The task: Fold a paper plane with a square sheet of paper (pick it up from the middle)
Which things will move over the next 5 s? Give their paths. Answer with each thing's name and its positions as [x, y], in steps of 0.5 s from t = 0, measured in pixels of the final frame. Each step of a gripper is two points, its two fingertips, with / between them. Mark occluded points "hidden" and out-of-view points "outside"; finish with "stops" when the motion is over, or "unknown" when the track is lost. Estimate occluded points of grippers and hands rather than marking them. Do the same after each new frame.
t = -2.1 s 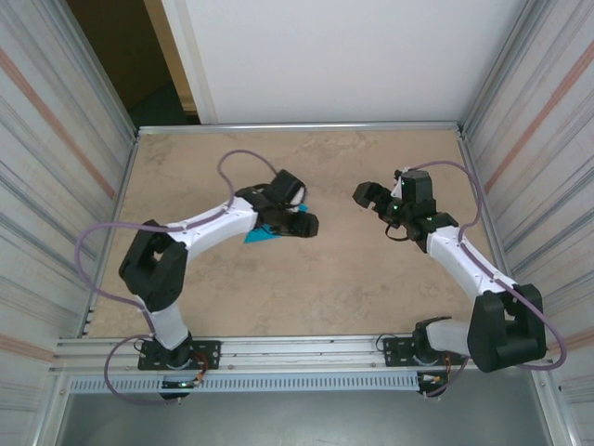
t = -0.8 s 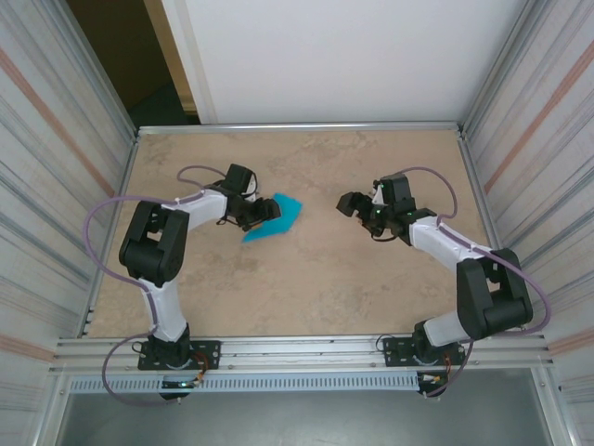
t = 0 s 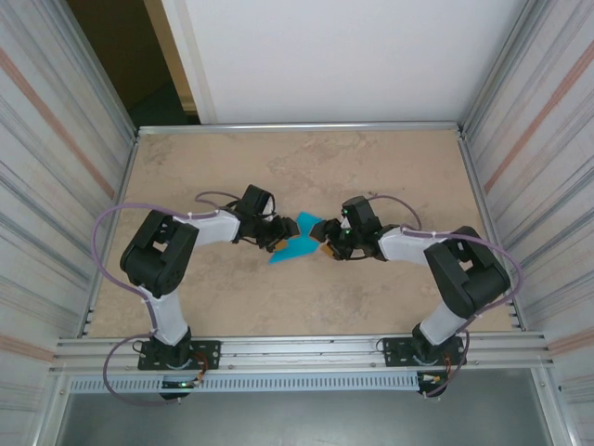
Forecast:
blue folded paper: [302, 237] [302, 237] [302, 237] [302, 237] [304, 234] [311, 227] [318, 220] [318, 220] [319, 222] [322, 227] [323, 231]
robot's left gripper: [287, 244]/[298, 236] [287, 244]/[298, 235] [287, 244]/[298, 235] [287, 243]/[298, 234] [284, 241]/[296, 231] [290, 236]/[306, 239] [301, 234]/[313, 246] [306, 239]/[314, 250] [307, 239]/[313, 248] [308, 245]/[311, 249] [309, 249]/[312, 252]
robot's right gripper: [311, 236]/[322, 246] [306, 242]/[313, 250] [306, 244]/[311, 251] [309, 244]/[312, 247] [312, 241]/[312, 241] [324, 232]/[324, 232] [326, 227]/[326, 227] [328, 226]/[328, 227] [328, 226]/[328, 227] [328, 222]/[336, 235] [340, 217]/[351, 233]

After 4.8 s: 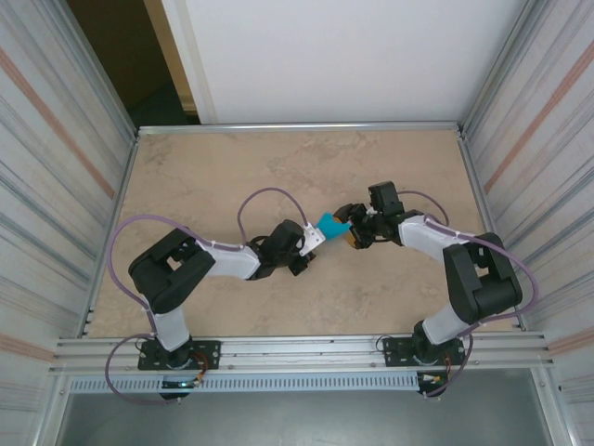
blue folded paper: [325, 230] [320, 232] [315, 234] stops
robot's right gripper: [335, 219]/[345, 236] [343, 217]/[356, 232] [331, 228]/[348, 239] [321, 231]/[335, 236] [317, 231]/[333, 237] [316, 231]/[333, 237] [314, 231]/[331, 235] stops

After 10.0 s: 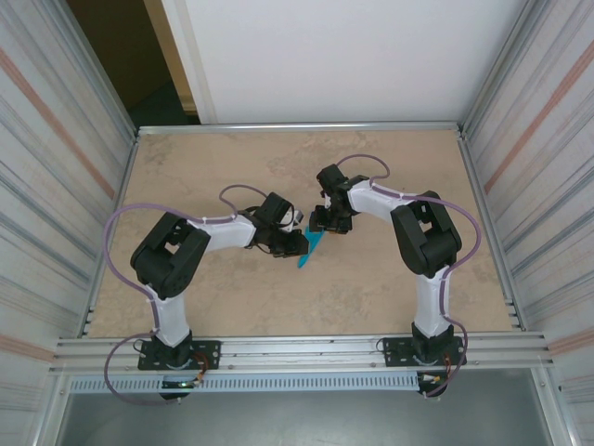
robot's left gripper: [304, 253]/[308, 253] [306, 251]/[310, 250] [310, 246]/[314, 245] [310, 250]/[314, 250] [310, 251]/[314, 251] [313, 245]/[316, 244] [314, 246]/[317, 246] [315, 251]/[317, 251] stops

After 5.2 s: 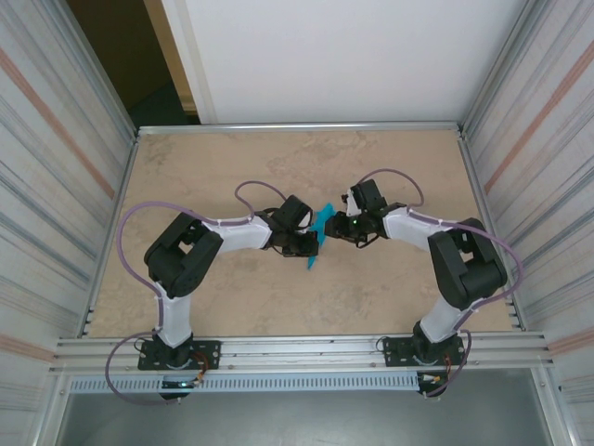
robot's left gripper: [315, 253]/[316, 253] [315, 253]/[316, 253] [316, 253]/[316, 253] [315, 252]/[317, 252] [316, 253]/[318, 253] [315, 257]/[317, 257] [313, 261]/[315, 261] [312, 262]/[314, 262] [305, 273]/[307, 273] [315, 248]/[316, 248] [311, 251]/[312, 251]
robot's right gripper: [326, 232]/[335, 234] [319, 235]/[321, 235] [317, 236]/[319, 237] [317, 236]/[318, 237] [316, 236]/[317, 236] stops

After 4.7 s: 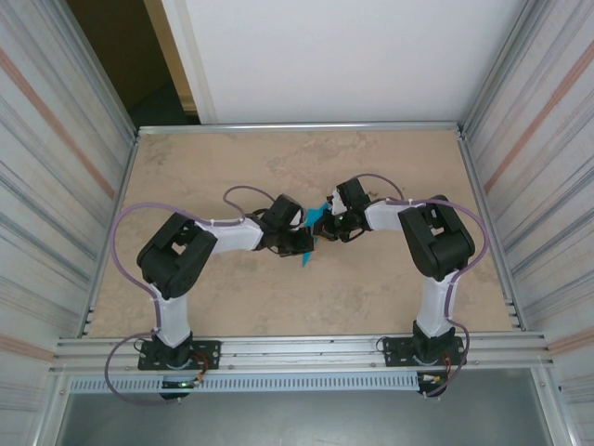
robot's left gripper: [312, 249]/[313, 249] [308, 256]/[309, 256] [297, 269]/[298, 269] [310, 250]/[311, 250] [308, 254]/[309, 254] [306, 248]/[306, 248] [306, 249]/[306, 249] [306, 249]/[306, 249] [311, 240]/[312, 240] [311, 245]/[311, 245] [311, 245]/[311, 245]
robot's right gripper: [313, 234]/[314, 234] [312, 235]/[313, 235] [311, 235]/[312, 236] [310, 235]/[311, 235] [311, 234]/[311, 234] [311, 234]/[311, 234] [316, 226]/[316, 226] [321, 224]/[322, 225] [317, 228]/[317, 228] [316, 230]/[317, 230] [331, 214]/[333, 214]

